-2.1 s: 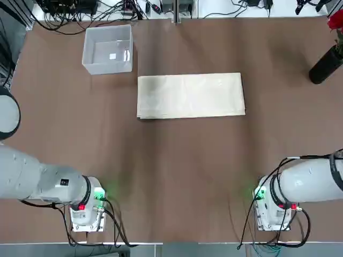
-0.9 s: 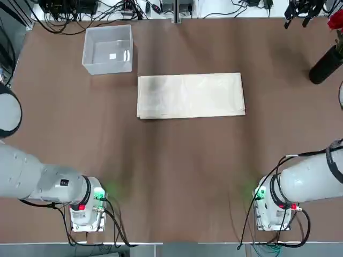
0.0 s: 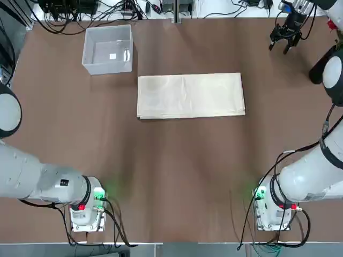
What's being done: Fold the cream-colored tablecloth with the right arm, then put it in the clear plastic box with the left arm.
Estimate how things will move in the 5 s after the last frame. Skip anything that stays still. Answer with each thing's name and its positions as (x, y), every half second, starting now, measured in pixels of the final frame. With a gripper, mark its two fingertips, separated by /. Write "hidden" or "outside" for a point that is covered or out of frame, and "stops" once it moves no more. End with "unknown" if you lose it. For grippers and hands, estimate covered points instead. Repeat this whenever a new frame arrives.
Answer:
right gripper: (270, 50)/(285, 54) (263, 61)/(276, 66) (258, 70)/(271, 76) (253, 74)/(265, 81) (248, 79)/(260, 86) (244, 84)/(256, 90) (240, 89)/(252, 95) (236, 88)/(247, 94) (236, 89)/(246, 94) (236, 91)/(244, 94) (237, 92)/(242, 93)

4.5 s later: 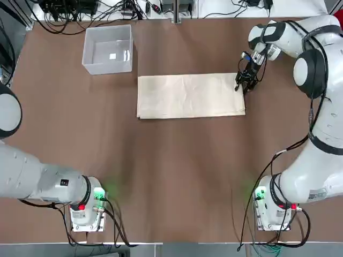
cream-colored tablecloth: (190, 96) (190, 96) (190, 96) (191, 95) (191, 94) (192, 94) (193, 93) (191, 93) (187, 94) (182, 94) (177, 94)
right gripper: (236, 91)/(244, 94) (237, 92)/(242, 93) (238, 91)/(241, 90) (238, 88)/(241, 88) (238, 86)/(241, 85) (238, 82)/(241, 81) (237, 77)/(239, 75) (232, 73)/(234, 71) (223, 69)/(225, 67) (216, 65)/(218, 63) (205, 66)/(208, 64)

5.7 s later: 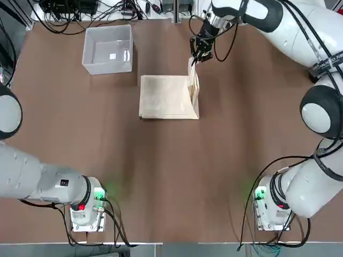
right gripper: (191, 66)/(194, 65) (183, 73)/(186, 71) (177, 80)/(180, 78) (173, 86)/(176, 85) (173, 84)/(176, 83) (173, 83)/(176, 82) (173, 81)/(176, 80) (173, 81)/(176, 80) (172, 83)/(175, 83) (167, 82)/(172, 87) (161, 78)/(173, 88)

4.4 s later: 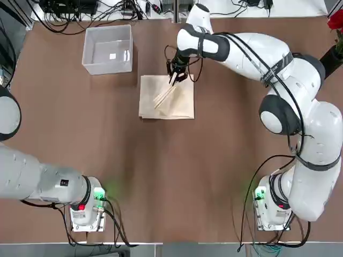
left gripper: (57, 20)/(75, 19) (57, 20)/(76, 20) (57, 20)/(76, 20) (62, 23)/(80, 23) (72, 31)/(91, 31) (83, 42)/(101, 42) (94, 58)/(109, 55) (113, 72)/(127, 69) (127, 81)/(140, 77) (135, 85)/(147, 82) (139, 85)/(148, 84)
right gripper: (169, 84)/(173, 86) (162, 78)/(172, 87) (163, 79)/(177, 90) (168, 83)/(181, 92) (172, 82)/(185, 91) (184, 73)/(198, 80) (210, 49)/(224, 55) (234, 30)/(250, 34) (262, 12)/(280, 15) (291, 0)/(310, 2) (292, 1)/(312, 3)

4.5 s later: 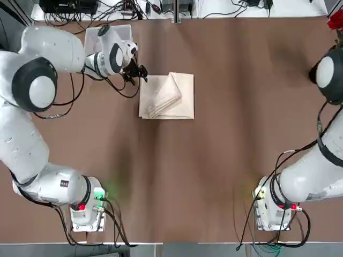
left gripper: (135, 85)/(147, 82) (139, 85)/(148, 84) (143, 86)/(149, 85) (146, 84)/(149, 85) (146, 81)/(148, 82) (146, 79)/(148, 80) (144, 73)/(147, 74) (150, 71)/(152, 71) (160, 71)/(162, 71) (169, 73)/(171, 73) (175, 75)/(178, 75)

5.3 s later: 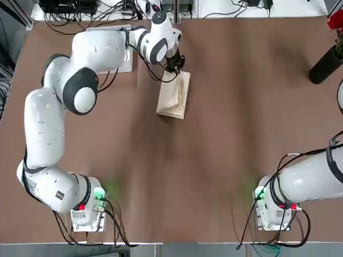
cream-colored tablecloth: (174, 94) (174, 93) (174, 93) (174, 93) (174, 93) (174, 93) (174, 93) (174, 93) (174, 94) (173, 93) (162, 78)
left gripper: (176, 75)/(180, 74) (172, 63)/(182, 61) (166, 59)/(179, 56) (157, 67)/(169, 66) (153, 76)/(164, 73) (156, 81)/(167, 79) (160, 87)/(171, 85) (164, 89)/(171, 88) (167, 90)/(171, 90) (166, 89)/(170, 89) (156, 73)/(160, 74)

